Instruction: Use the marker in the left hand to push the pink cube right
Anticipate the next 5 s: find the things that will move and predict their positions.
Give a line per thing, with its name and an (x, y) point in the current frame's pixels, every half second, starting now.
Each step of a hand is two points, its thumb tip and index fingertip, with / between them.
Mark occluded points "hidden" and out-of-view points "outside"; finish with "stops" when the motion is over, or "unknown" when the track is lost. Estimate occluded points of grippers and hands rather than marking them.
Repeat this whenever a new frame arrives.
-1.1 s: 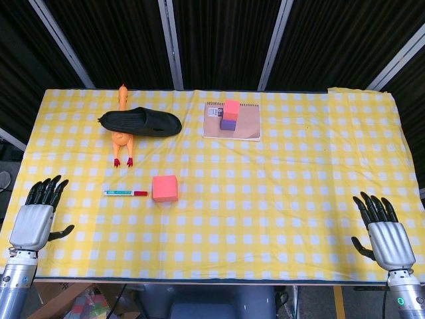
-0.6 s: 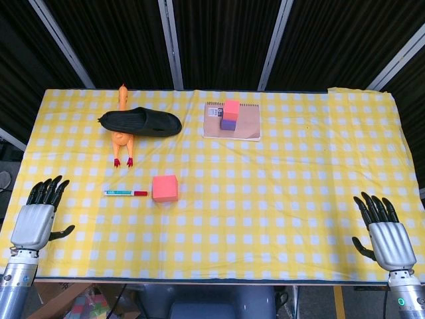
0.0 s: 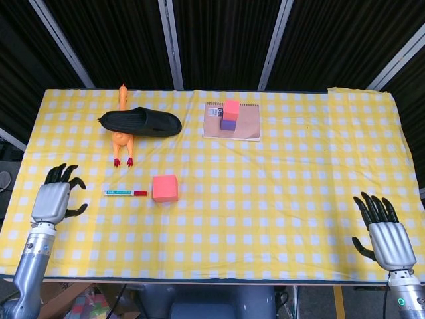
green marker with red cap: (126, 193) (126, 193) (126, 193) (123, 191) (127, 191) (140, 191) (156, 191) (157, 189) (172, 191) (192, 194) (193, 196)
large pink cube: (165, 189) (165, 189) (165, 189) (165, 189) (165, 189) (175, 189) (190, 190) (193, 190) (205, 191) (225, 194) (228, 195)
left robot hand: (86, 205)/(84, 188) (106, 197)/(105, 185) (114, 196)/(114, 188) (114, 193)/(114, 188) (117, 193)/(117, 188) (131, 194)/(131, 189) (148, 193)/(148, 188) (147, 192)/(147, 187) (163, 193)/(163, 188) (182, 195)/(183, 190) (183, 197)/(184, 192)

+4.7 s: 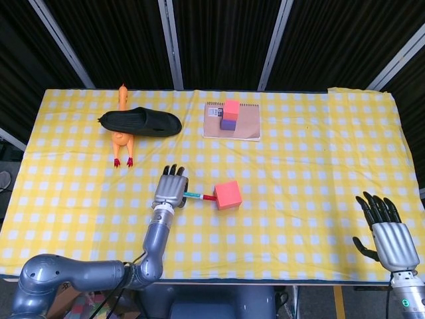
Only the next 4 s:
green marker with red cap: (195, 195) (192, 196) (207, 193) (213, 193) (209, 192) (162, 189) (135, 194) stops
large pink cube: (228, 195) (228, 195) (239, 193) (249, 194) (256, 195) stops
left robot hand: (185, 197)/(185, 191) (182, 197)/(183, 192) (197, 195)/(197, 189) (203, 195)/(204, 189) (199, 194)/(200, 188) (152, 191)/(152, 185) (122, 199)/(123, 185) (107, 205)/(105, 170) (89, 207)/(84, 161)

